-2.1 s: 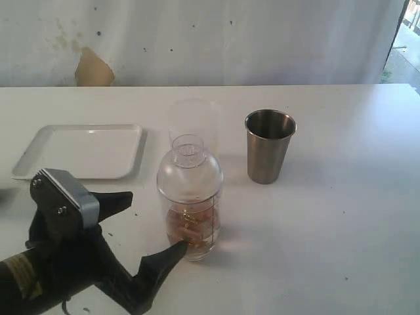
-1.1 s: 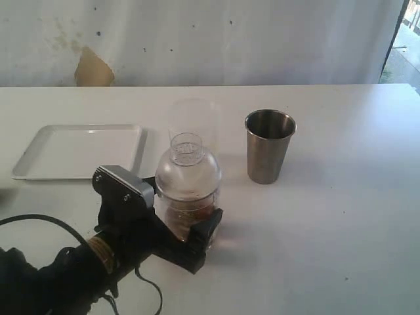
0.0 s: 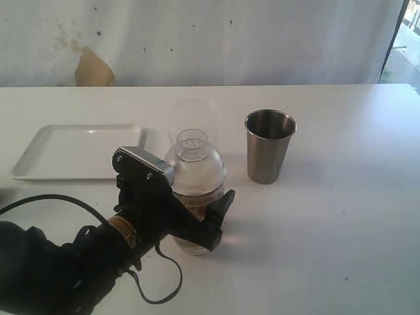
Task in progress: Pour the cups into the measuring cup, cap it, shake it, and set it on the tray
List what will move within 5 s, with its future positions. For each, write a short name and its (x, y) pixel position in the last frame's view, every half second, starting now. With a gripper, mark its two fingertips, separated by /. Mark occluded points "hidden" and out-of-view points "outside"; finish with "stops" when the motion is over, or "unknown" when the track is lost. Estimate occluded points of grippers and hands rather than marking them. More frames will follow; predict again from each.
clear domed shaker lid: (195, 163) (192, 147) (181, 86) (147, 53) (219, 114) (212, 129) (206, 141) (181, 139) (103, 142) (83, 177) (66, 230)
clear measuring cup with drink: (194, 205) (195, 203) (205, 209) stops
robot's left gripper: (179, 166)/(231, 196) (184, 160)/(229, 186) (191, 120)/(241, 144) (146, 61)/(206, 87) (204, 119)/(254, 151) (197, 147)/(243, 181) (201, 144)/(247, 179) (190, 143)/(238, 172) (68, 154)/(126, 164) (64, 178)/(116, 184) (66, 173)/(119, 179)

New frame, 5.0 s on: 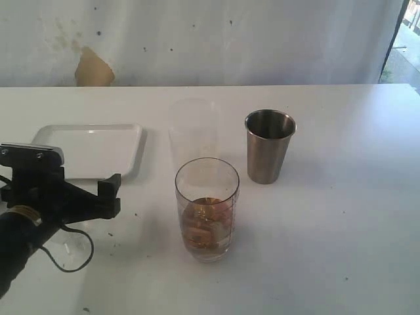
clear domed shaker lid: (66, 230) (68, 222) (66, 221) (57, 224) (60, 224) (66, 220) (67, 220) (67, 220) (67, 207) (85, 133) (123, 98)
robot's left gripper: (66, 173)/(119, 179) (53, 129)/(111, 150) (10, 92)/(75, 121) (48, 67)/(58, 74) outside (46, 187)/(46, 188) (104, 204)/(78, 256) (91, 223)/(58, 263) (85, 218)/(68, 245) (93, 107)/(106, 140) (107, 9)/(136, 27)

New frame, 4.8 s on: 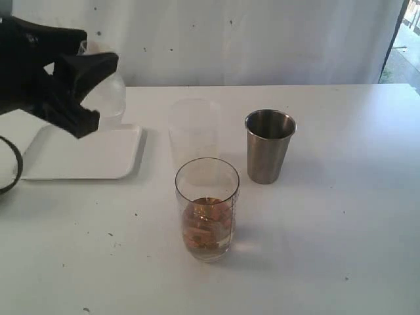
clear domed shaker lid: (93, 85) (168, 118) (211, 145) (214, 162) (212, 165) stops
robot's left gripper: (84, 37)/(114, 60) (164, 61)/(186, 88) (211, 110)/(227, 135) (212, 124)/(228, 149) (211, 129)/(227, 152) (208, 126)/(230, 156) (206, 124)/(231, 157) (200, 116)/(233, 155) (189, 80)/(232, 130) (112, 69)/(112, 70) outside

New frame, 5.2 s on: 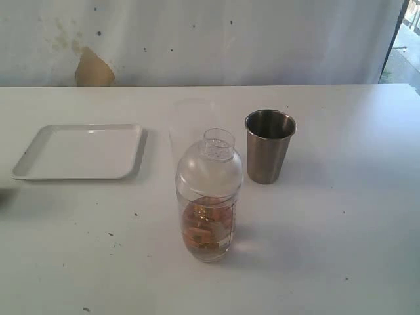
robot's right gripper: outside outside outside outside outside outside (369, 46)/outside (198, 138)/(236, 118) (188, 167)/(227, 140) (195, 155)/(225, 133) (199, 148)/(222, 131)

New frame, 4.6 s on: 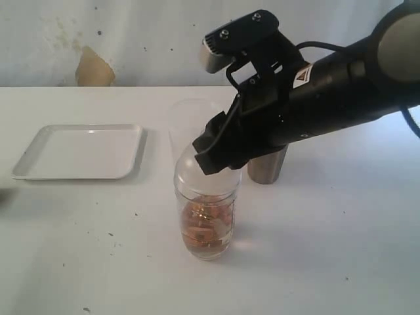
robot's right gripper: (197, 151)/(225, 130) (199, 148)/(222, 131) (202, 150)/(224, 132) (207, 150)/(229, 130) (207, 151)/(228, 132) (211, 157)/(231, 137) (205, 161)/(224, 140) (198, 167)/(217, 146) (201, 164)/(221, 143) (200, 165)/(242, 120) (203, 167)/(260, 121)

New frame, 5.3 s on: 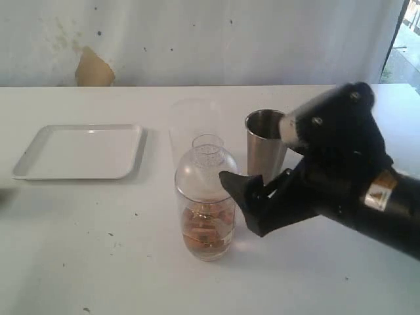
clear domed shaker lid: (207, 169) (207, 169) (208, 166) (209, 164) (207, 161) (207, 138) (202, 70) (199, 42) (216, 20) (237, 9) (262, 4)
clear measuring cup with drink: (207, 210) (207, 210) (208, 208) (208, 206) (207, 205) (206, 183) (203, 130) (202, 114) (217, 100) (236, 91) (265, 73)
robot's right gripper: (223, 180)/(285, 142) (189, 231)/(242, 187) (188, 216)/(242, 184) (174, 213)/(225, 182) (180, 201)/(224, 177) (173, 194)/(218, 166) (179, 129)/(235, 98) (180, 109)/(235, 84) (188, 95)/(245, 71) (186, 98)/(241, 72) (213, 85)/(267, 59)

